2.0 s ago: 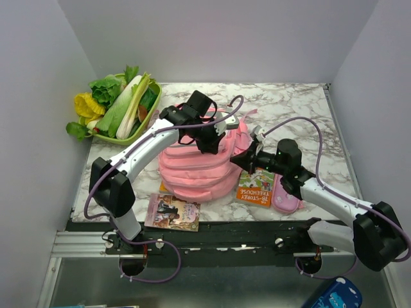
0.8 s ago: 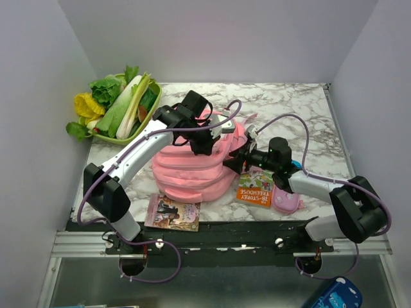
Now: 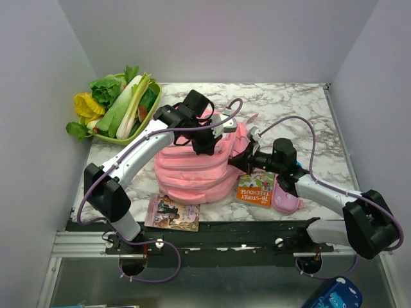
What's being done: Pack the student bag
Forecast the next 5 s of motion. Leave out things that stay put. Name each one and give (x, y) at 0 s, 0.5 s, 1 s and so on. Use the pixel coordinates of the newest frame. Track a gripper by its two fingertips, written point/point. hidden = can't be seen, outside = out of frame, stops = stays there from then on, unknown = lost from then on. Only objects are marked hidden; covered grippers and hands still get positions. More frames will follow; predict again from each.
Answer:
pink backpack: (199, 156) (202, 157) (207, 153) (209, 148) (208, 149) (208, 150) (208, 150) (208, 150) (208, 149) (210, 147) (209, 143)
robot's left gripper: (213, 153)/(213, 153) (219, 155)/(219, 155) (226, 153)/(226, 153) (229, 143)/(229, 143) (227, 138)/(231, 142) (189, 132)/(191, 139) (175, 145)/(173, 155) (181, 156)/(180, 164) (181, 153)/(180, 162) (181, 155)/(181, 155) (188, 147)/(188, 147)
robot's right gripper: (228, 161)/(228, 161) (227, 170)/(227, 170) (221, 174)/(221, 174) (213, 162)/(213, 162) (205, 174)/(205, 174) (203, 177)/(203, 177) (203, 177)/(203, 177) (203, 177)/(203, 177) (203, 177)/(203, 177) (204, 176)/(204, 176) (213, 161)/(213, 161)

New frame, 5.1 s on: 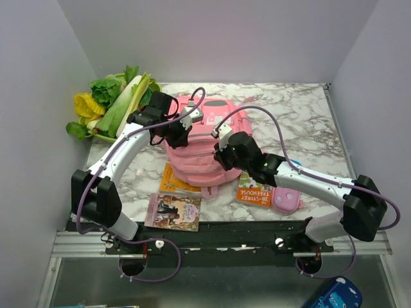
pink and blue pencil case: (287, 187) (287, 187) (290, 188) (292, 188) (292, 188) (292, 188) (288, 185) (282, 180) (279, 175) (277, 171) (277, 170)
robot's left gripper: (188, 145)/(188, 145) (202, 158)/(202, 158) (208, 151)/(208, 151) (211, 150)/(211, 150) (205, 147)/(205, 147) (204, 147)/(204, 147) (204, 147)/(204, 147) (201, 144)/(201, 144) (202, 142)/(202, 142) (206, 143)/(206, 143) (206, 143)/(206, 143)
robot's right gripper: (216, 156)/(216, 156) (226, 158)/(226, 158) (213, 167)/(213, 167) (197, 170)/(197, 170) (218, 152)/(236, 148) (286, 164)/(303, 178) (296, 177)/(311, 192) (281, 166)/(293, 181) (276, 154)/(285, 164) (271, 160)/(282, 169) (280, 164)/(295, 177)

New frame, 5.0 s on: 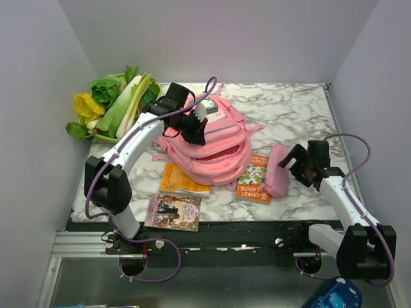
pink backpack: (207, 139) (207, 140) (207, 140) (206, 140) (204, 139) (203, 139) (204, 142) (203, 145) (203, 148) (207, 144) (211, 141)
pink and blue pencil case: (277, 171) (270, 164) (265, 162) (263, 163) (251, 164) (236, 168) (228, 160) hidden hidden hidden hidden
orange Treehouse book: (254, 178) (254, 178) (254, 178) (254, 178) (255, 178) (256, 178) (259, 180) (261, 181) (263, 182) stops
robot's left gripper: (206, 143)/(206, 143) (205, 145)/(205, 145) (205, 145)/(205, 145) (205, 146)/(205, 146) (205, 145)/(205, 145) (206, 139)/(206, 139) (207, 144)/(207, 144) (206, 147)/(206, 147) (207, 148)/(207, 148) (215, 153)/(215, 153) (220, 148)/(220, 148)
robot's right gripper: (280, 164)/(295, 177) (270, 157)/(281, 169) (265, 161)/(277, 173) (266, 155)/(273, 162) (273, 146)/(277, 149) (241, 163)/(244, 166) (230, 144)/(232, 148) (213, 137)/(217, 142) (217, 151)/(227, 157) (222, 164)/(233, 163) (205, 174)/(219, 171)

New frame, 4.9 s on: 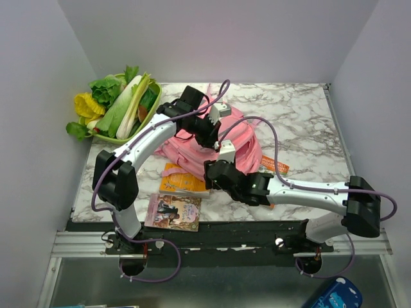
pink backpack: (211, 141) (211, 141) (211, 141) (211, 143) (210, 144) (210, 144) (209, 144) (209, 144) (208, 145) (210, 144) (222, 137)
robot's left gripper: (220, 148)/(220, 148) (220, 148)/(220, 148) (220, 149)/(220, 149) (213, 152)/(214, 155) (204, 172)/(204, 177) (210, 172)/(210, 177) (215, 170)/(214, 175) (216, 174)/(216, 174) (213, 174)/(213, 174) (209, 175)/(209, 175) (198, 150)/(198, 150)
robot's right gripper: (205, 175)/(219, 171) (210, 170)/(216, 169) (215, 172)/(215, 172) (218, 178)/(218, 178) (220, 179)/(220, 179) (220, 179)/(220, 179) (221, 178)/(221, 178) (228, 176)/(228, 176) (246, 162)/(246, 162) (255, 144)/(255, 144) (259, 146)/(259, 146)

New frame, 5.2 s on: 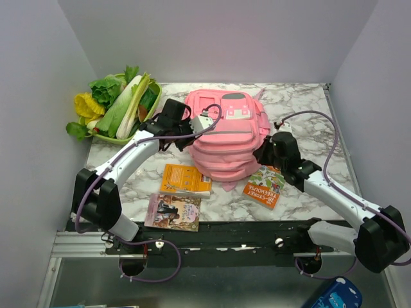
yellow book: (186, 180) (186, 180) (186, 180) (186, 180) (181, 180) (174, 179) (173, 178) (173, 178) (171, 178) (166, 179) (162, 179)
robot's left gripper: (192, 142)/(193, 143) (220, 158)/(221, 165) (231, 153)/(232, 159) (232, 157)/(232, 157) (226, 154)/(226, 154) (202, 145)/(202, 145) (209, 148)/(209, 153) (230, 144)/(230, 151) (235, 147)/(235, 153) (231, 149)/(231, 149) (218, 151)/(218, 151)
robot's right gripper: (255, 152)/(255, 152) (247, 159)/(247, 159) (247, 158)/(247, 158) (247, 159)/(247, 159) (252, 155)/(252, 155) (258, 149)/(258, 149) (255, 146)/(255, 146) (253, 147)/(253, 147) (251, 147)/(251, 147) (251, 147)/(251, 147) (250, 141)/(250, 141)

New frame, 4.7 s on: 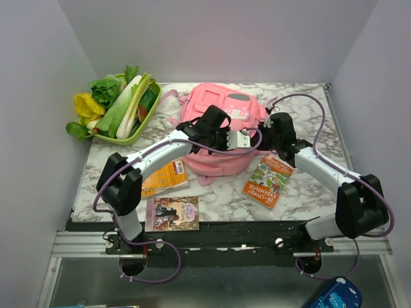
pink backpack: (222, 129) (219, 133) (216, 128) (215, 128) (213, 128) (212, 129) (212, 130) (215, 132) (222, 132) (230, 132) (233, 131)
robot's left gripper: (223, 147)/(223, 147) (217, 152)/(217, 152) (211, 136)/(211, 136) (210, 134)/(210, 134) (210, 135)/(210, 135) (207, 134)/(207, 134) (207, 135)/(207, 135) (216, 142)/(216, 142) (233, 146)/(233, 146) (246, 134)/(246, 134) (250, 127)/(250, 127)
robot's right gripper: (251, 142)/(251, 142) (248, 139)/(258, 139) (255, 152)/(265, 152) (246, 148)/(254, 147) (243, 149)/(249, 147) (239, 151)/(239, 151) (231, 157)/(231, 157) (221, 166)/(221, 166) (222, 173)/(222, 173) (210, 166)/(210, 166) (198, 161)/(198, 161)

